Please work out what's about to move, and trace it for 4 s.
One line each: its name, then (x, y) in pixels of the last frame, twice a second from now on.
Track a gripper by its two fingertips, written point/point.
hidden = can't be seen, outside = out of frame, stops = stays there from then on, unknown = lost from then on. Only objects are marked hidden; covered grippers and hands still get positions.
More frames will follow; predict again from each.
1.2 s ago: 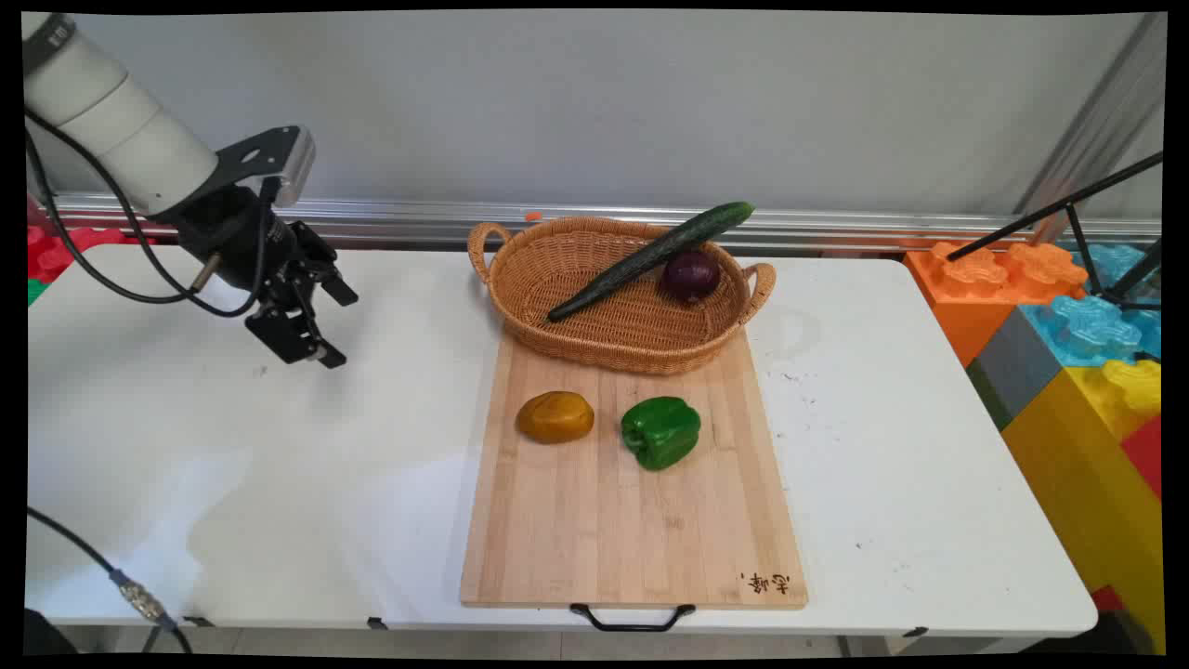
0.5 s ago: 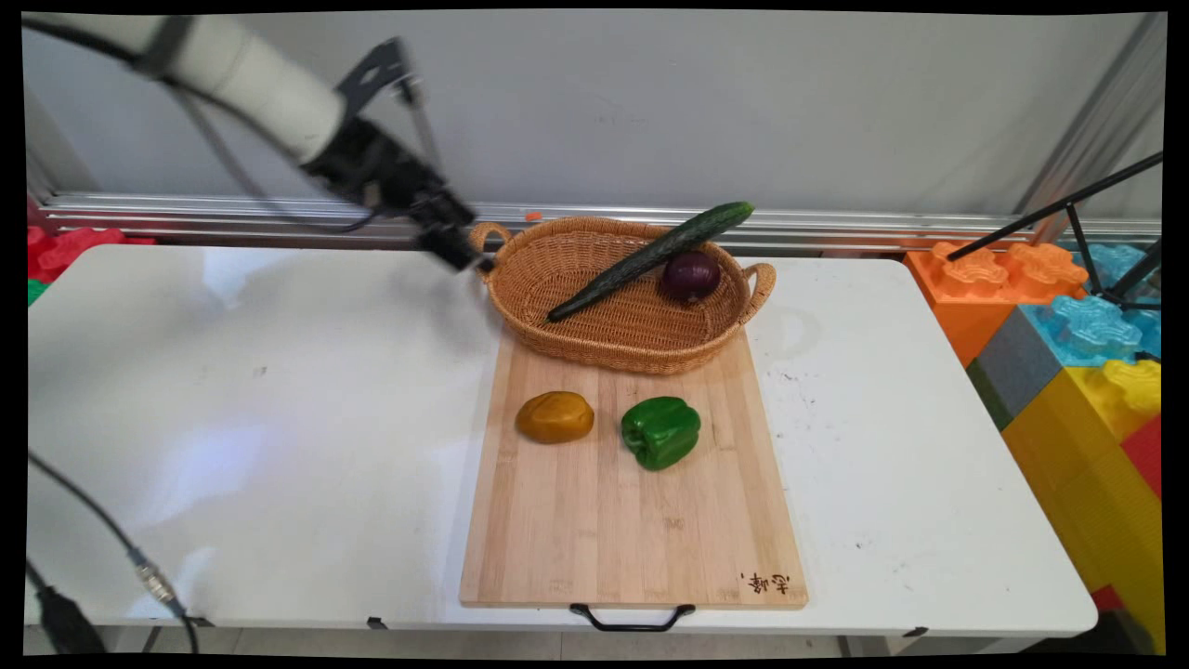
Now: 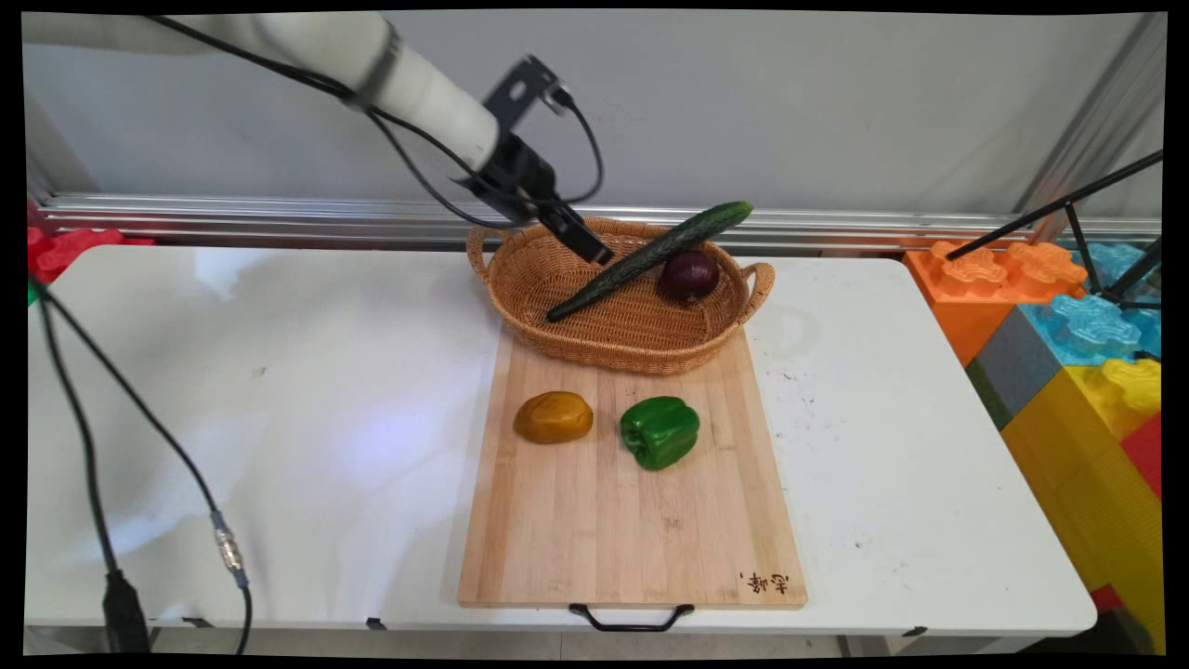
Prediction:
green cucumber: (652, 256) (652, 256) (651, 255) (647, 241) (643, 227) (655, 215) (682, 219) (691, 300) (666, 421)
purple onion: (691, 277) (691, 277) (692, 279) (695, 292) (699, 305) stops
black robot gripper: (582, 225)/(607, 258) (607, 244)/(629, 275) (629, 258)/(648, 288) (627, 244)/(646, 275) (624, 229)/(644, 262) (633, 218)/(654, 254) (653, 222)/(674, 264) (656, 299)/(668, 351) (628, 412)/(626, 464)

